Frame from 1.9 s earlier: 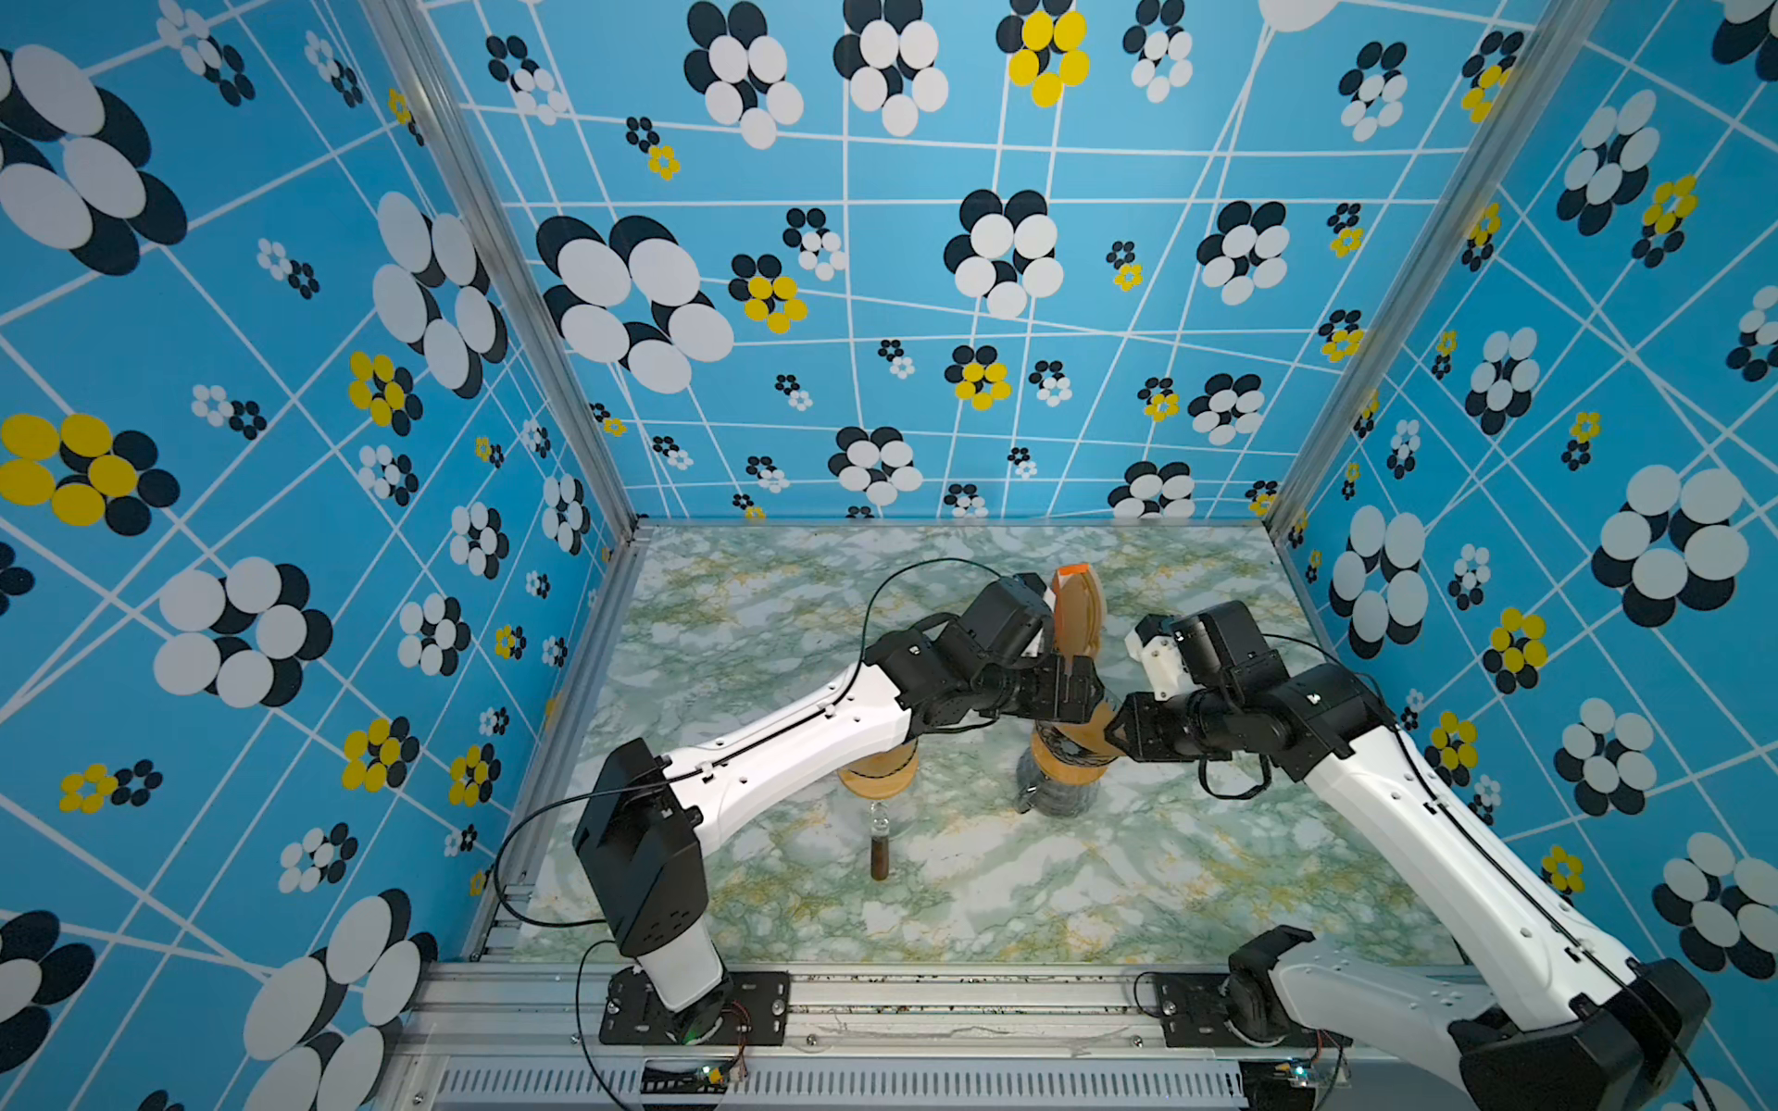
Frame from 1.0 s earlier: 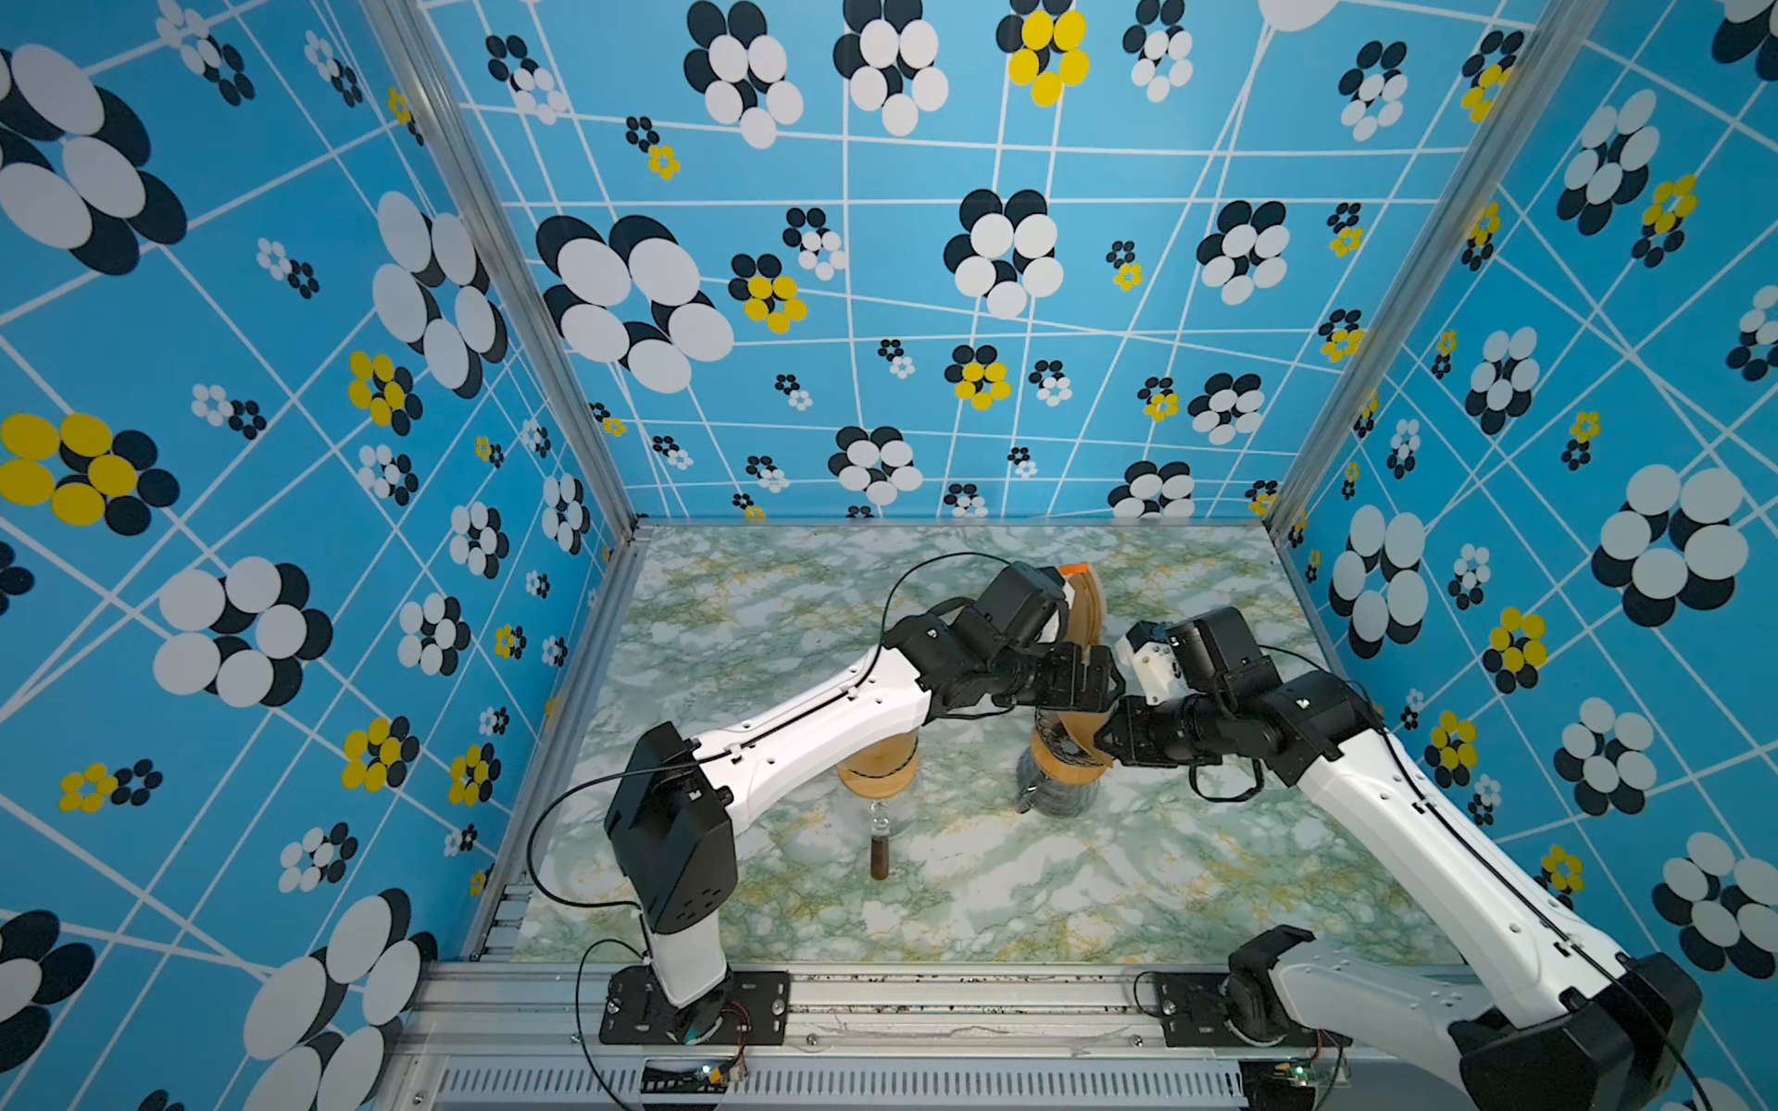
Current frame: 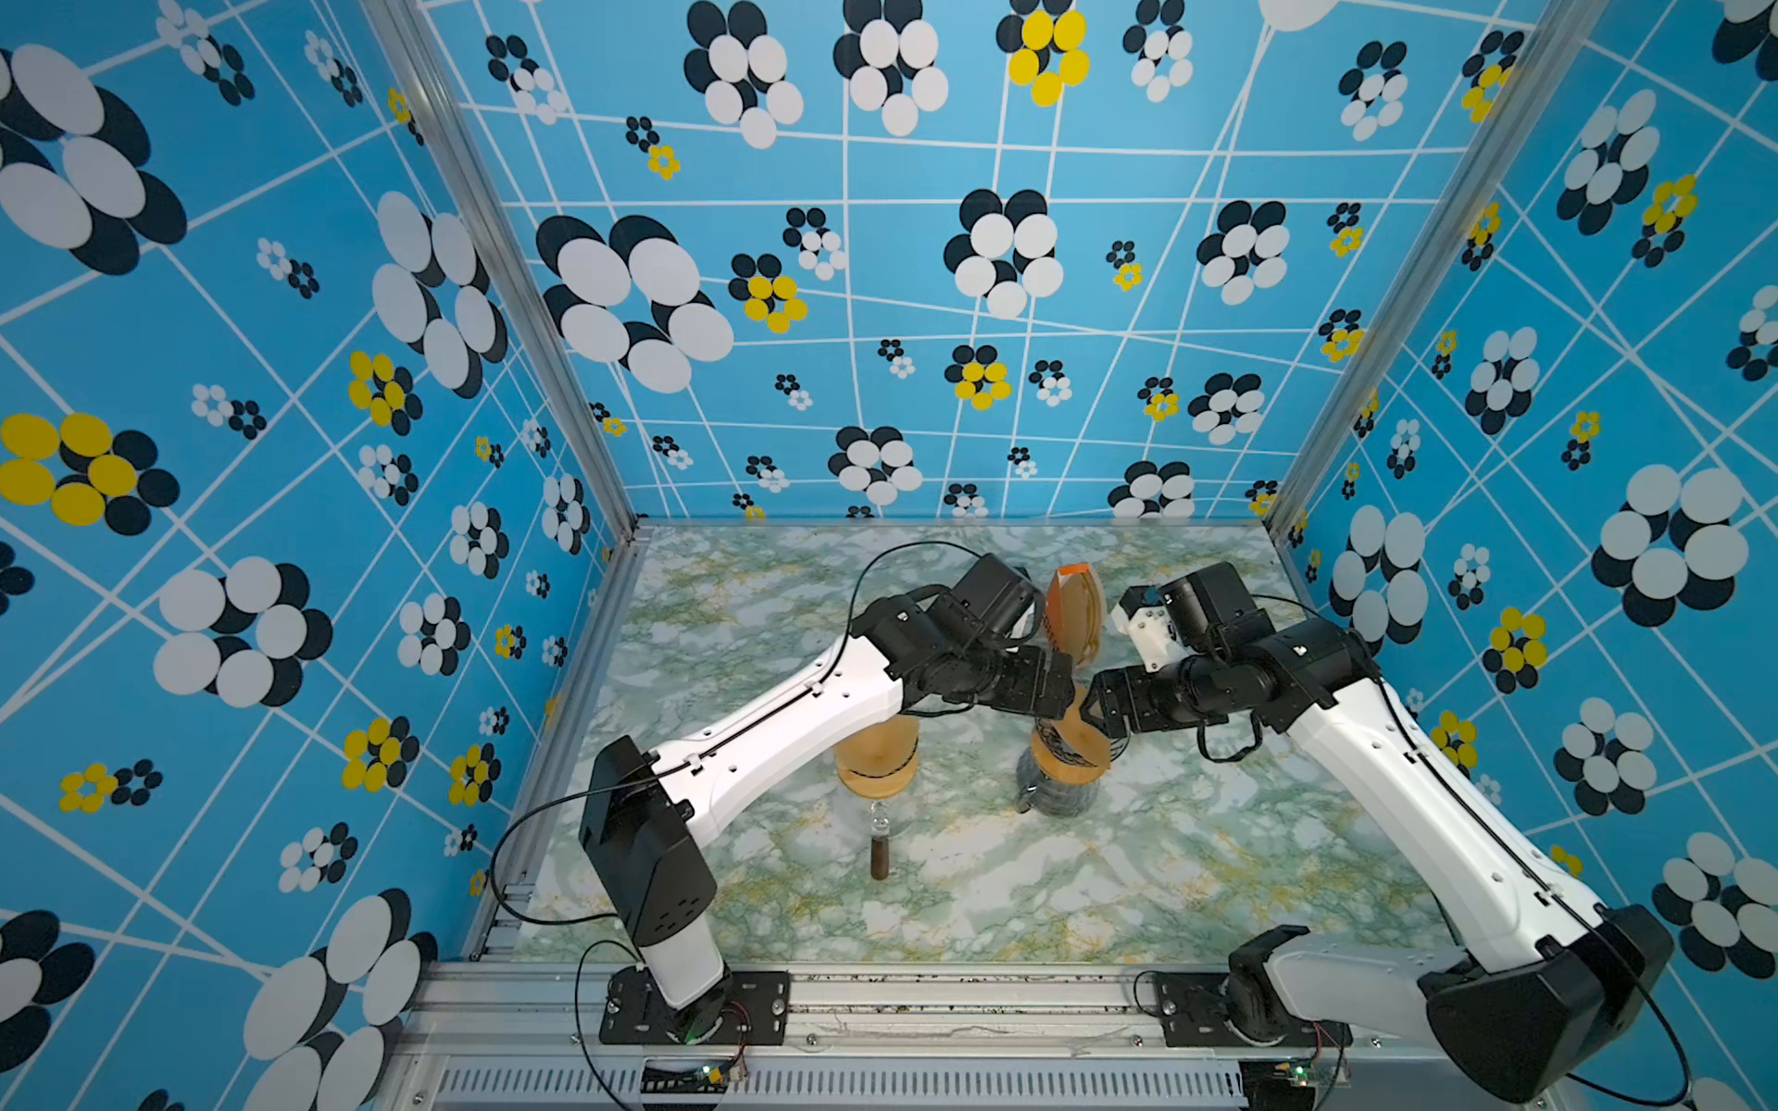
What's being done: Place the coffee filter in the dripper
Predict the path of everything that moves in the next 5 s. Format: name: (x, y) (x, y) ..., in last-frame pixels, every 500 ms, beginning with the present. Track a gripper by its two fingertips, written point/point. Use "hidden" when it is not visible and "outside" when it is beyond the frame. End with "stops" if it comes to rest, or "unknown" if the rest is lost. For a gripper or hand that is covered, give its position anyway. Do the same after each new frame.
robot's left gripper: (996, 686)/(1071, 697) (1000, 699)/(1074, 707) (999, 704)/(1073, 714) (991, 708)/(1065, 719) (984, 717)/(1057, 729) (984, 717)/(1057, 729) (984, 717)/(1057, 729) (984, 722)/(1057, 733) (982, 721)/(1055, 733) (982, 722)/(1055, 733) (999, 704)/(1072, 713)

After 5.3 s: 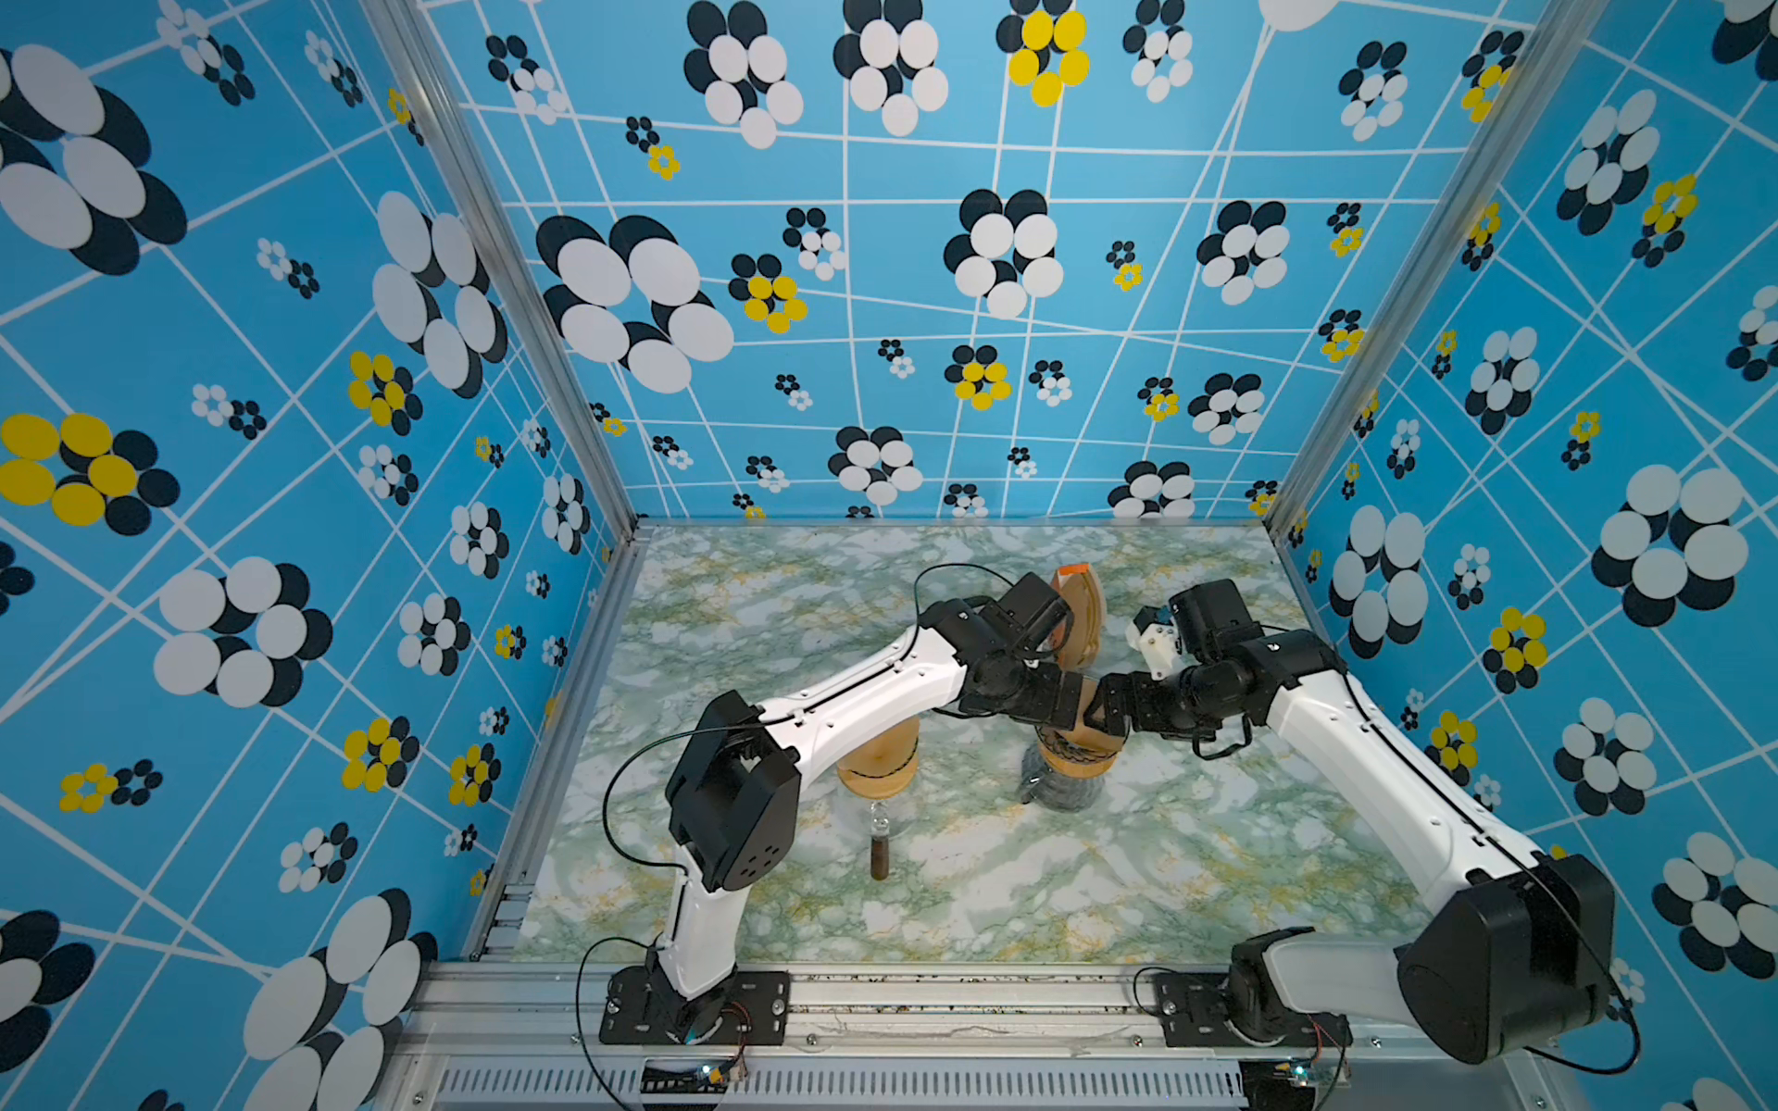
robot's left gripper: (1001, 704)/(1073, 716) (999, 704)/(1070, 717) (998, 707)/(1068, 720) (998, 709)/(1068, 722) (1001, 699)/(1071, 710) (1001, 714)/(1071, 724) (1022, 722)/(1069, 723) (1044, 723)/(1071, 722) stops
robot's right gripper: (1087, 720)/(1148, 725) (1085, 726)/(1147, 732) (1086, 732)/(1149, 738) (1088, 735)/(1132, 743) (1088, 733)/(1128, 740) (1090, 712)/(1129, 719) (1096, 709)/(1119, 713) (1101, 710)/(1113, 714) stops

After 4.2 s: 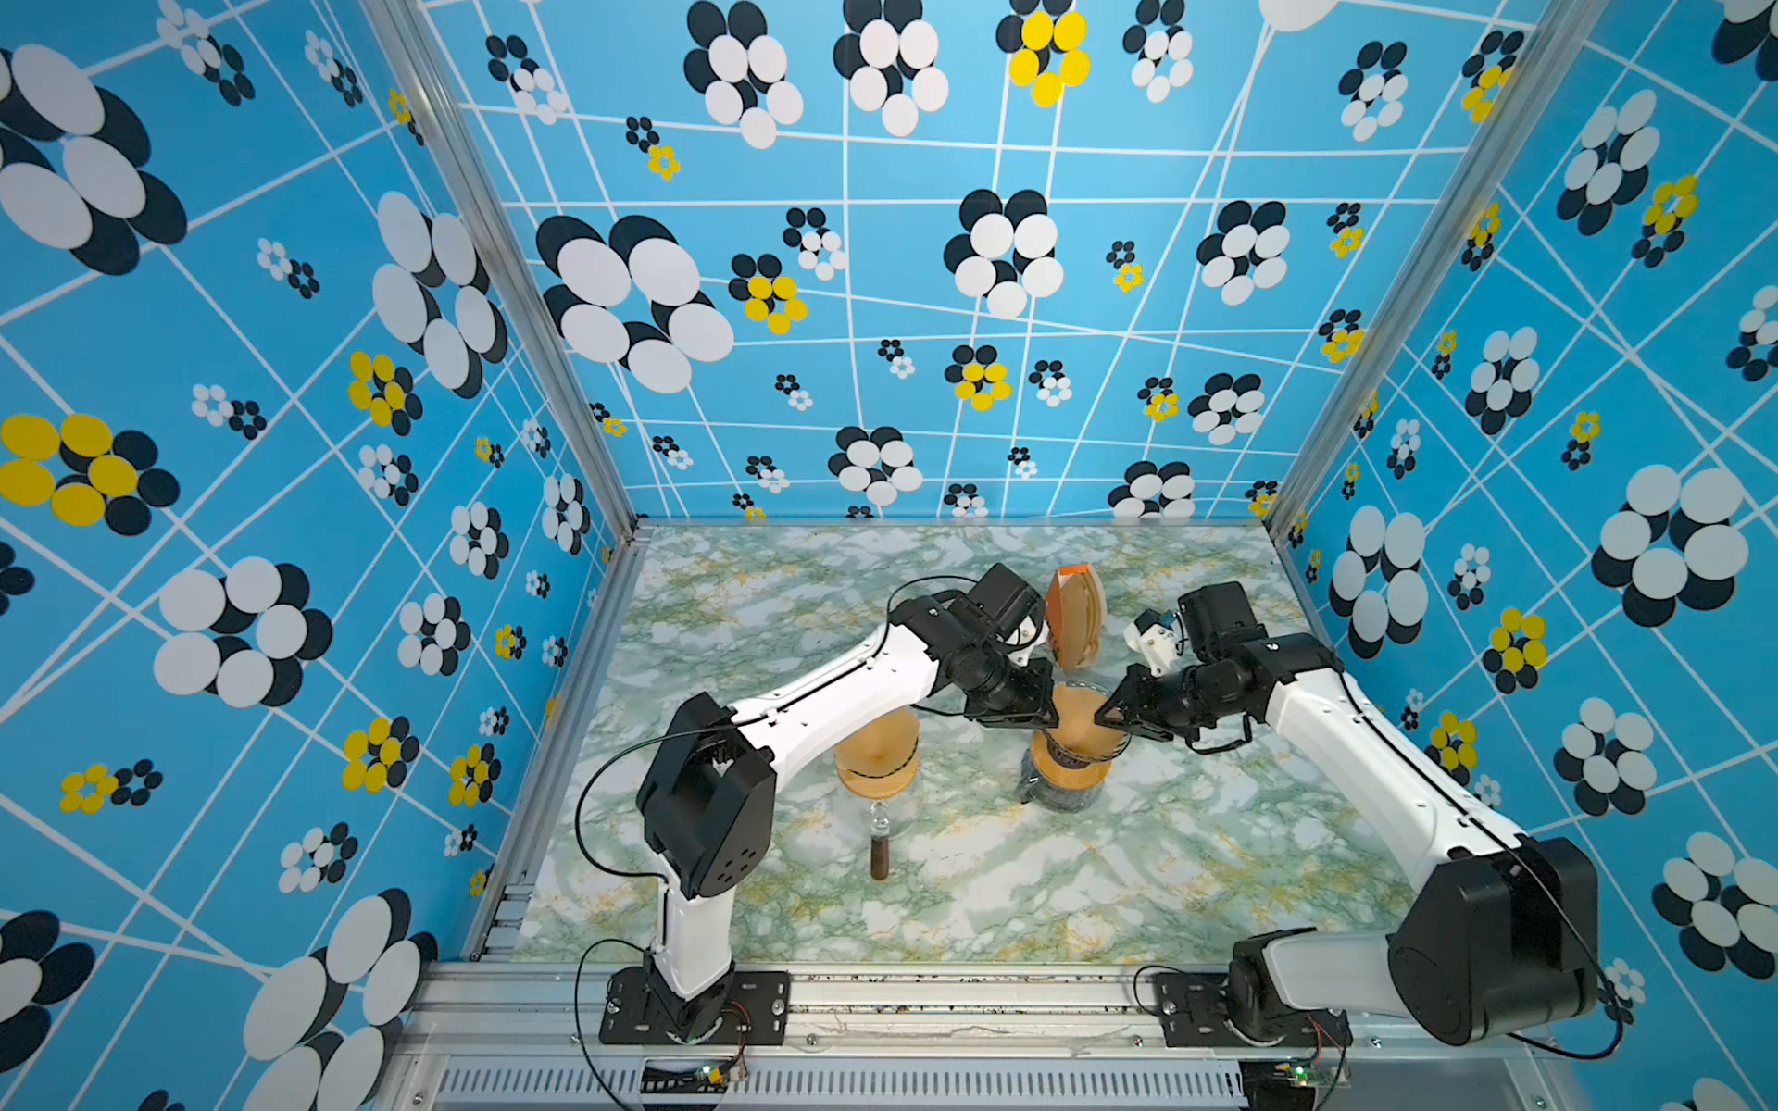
robot's right gripper: (1095, 719)/(1104, 722) (1088, 716)/(1097, 719) (1101, 706)/(1110, 709) (1100, 712)/(1111, 716) (1098, 703)/(1126, 712) (1093, 713)/(1141, 722) (1083, 727)/(1149, 736) (1081, 730)/(1148, 739) (1085, 738)/(1153, 746) stops

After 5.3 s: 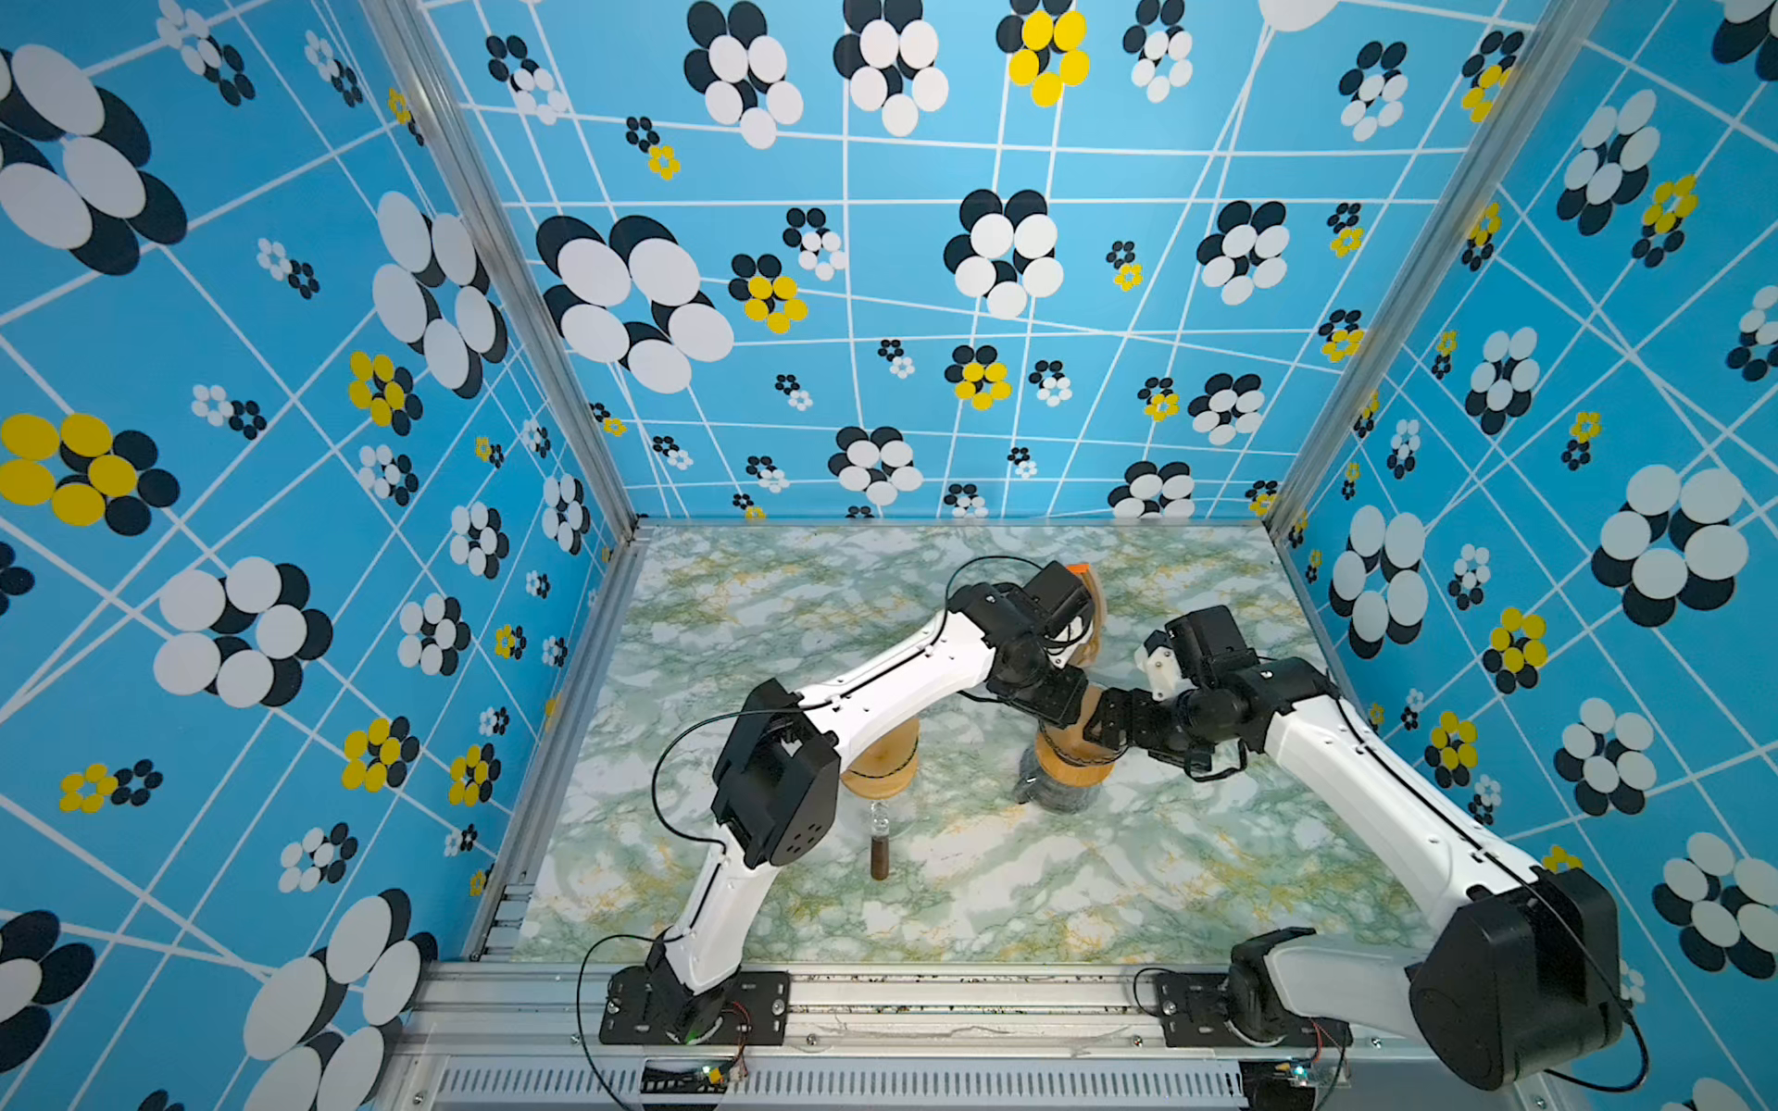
robot's left gripper: (1044, 705)/(1077, 720) (1045, 706)/(1078, 721) (1045, 706)/(1078, 721) (1046, 705)/(1079, 719) (1046, 705)/(1079, 720) (1045, 708)/(1078, 723) (1044, 707)/(1080, 722) (1047, 676)/(1088, 693) (983, 654)/(1036, 683) (964, 681)/(1014, 713) (963, 674)/(1012, 707)
robot's right gripper: (1086, 734)/(1147, 750) (1077, 734)/(1136, 752) (1082, 736)/(1143, 753) (1080, 717)/(1139, 735) (1085, 725)/(1145, 743) (1091, 732)/(1153, 749) (1098, 714)/(1158, 730) (1112, 709)/(1162, 715) (1082, 707)/(1123, 701) (1077, 727)/(1106, 722) (1067, 736)/(1085, 732)

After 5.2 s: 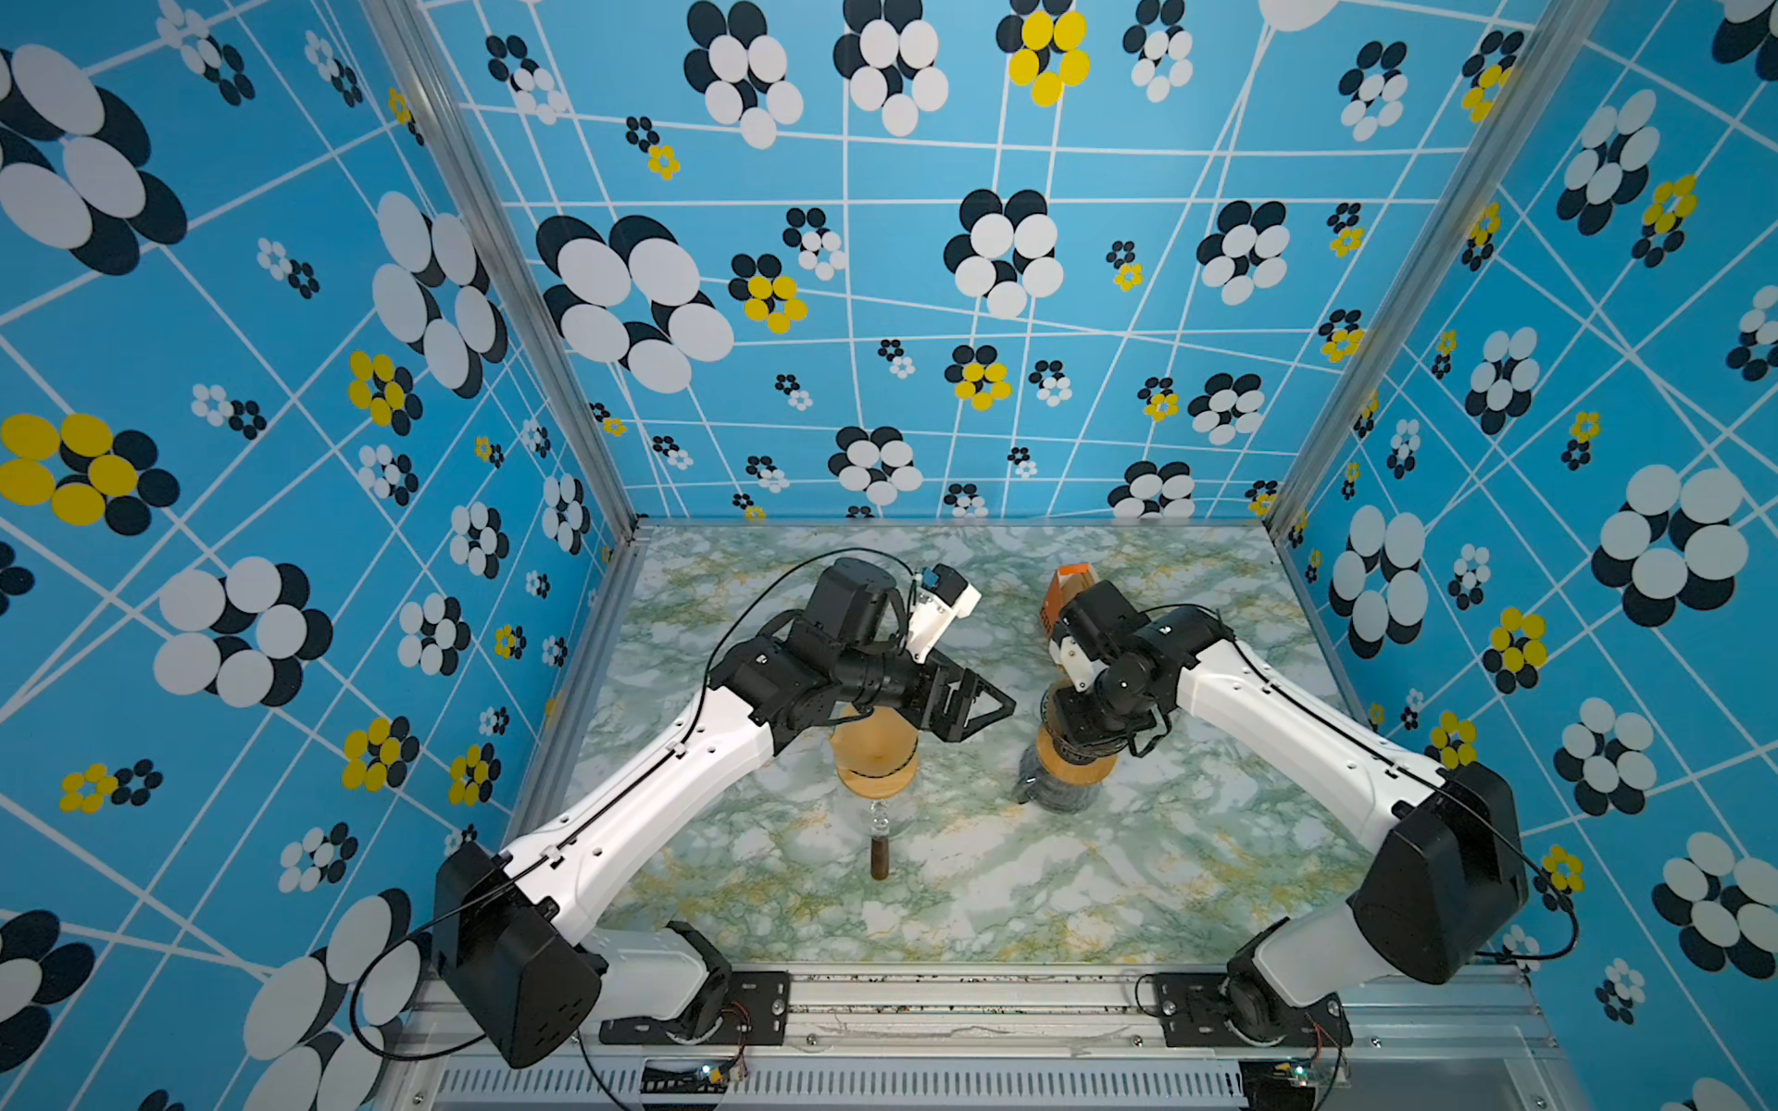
robot's left gripper: (963, 674)/(1012, 707) (961, 673)/(1010, 705) (962, 673)/(1011, 706) (962, 673)/(1011, 706) (962, 673)/(1011, 706) (977, 669)/(1040, 697) (1017, 696)/(1091, 708) (1010, 710)/(1085, 717) (999, 713)/(1074, 721) (996, 719)/(1070, 728) (989, 726)/(1063, 736)
robot's right gripper: (1067, 739)/(1082, 735) (1069, 741)/(1080, 738) (1070, 738)/(1079, 736) (1076, 727)/(1077, 726) (1075, 721)/(1079, 720) (1093, 702)/(1126, 696) (1100, 718)/(1168, 721) (1092, 714)/(1156, 722) stops

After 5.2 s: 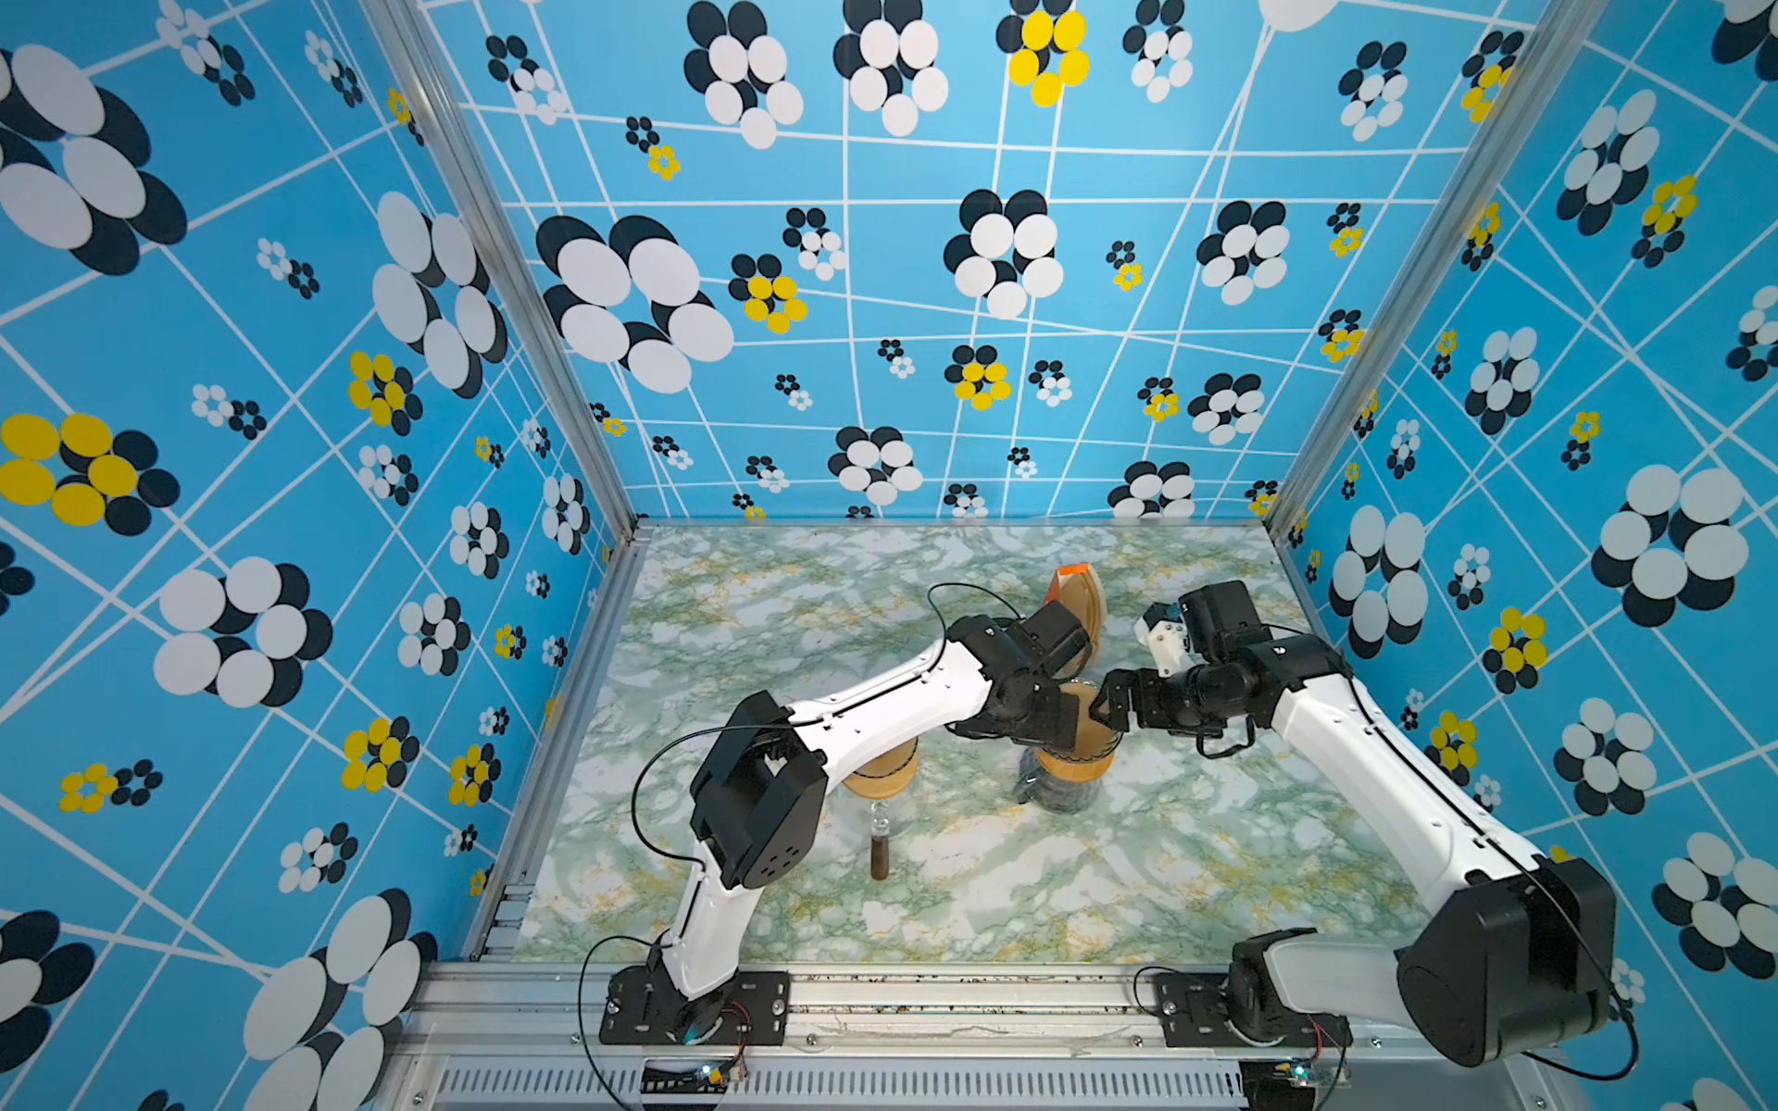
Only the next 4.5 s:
robot's left gripper: (988, 727)/(1061, 737) (990, 724)/(1064, 734) (1002, 720)/(1077, 730) (996, 695)/(1064, 708) (1000, 696)/(1068, 708) (1002, 694)/(1069, 706) (1003, 696)/(1063, 706) (999, 703)/(1053, 712) stops

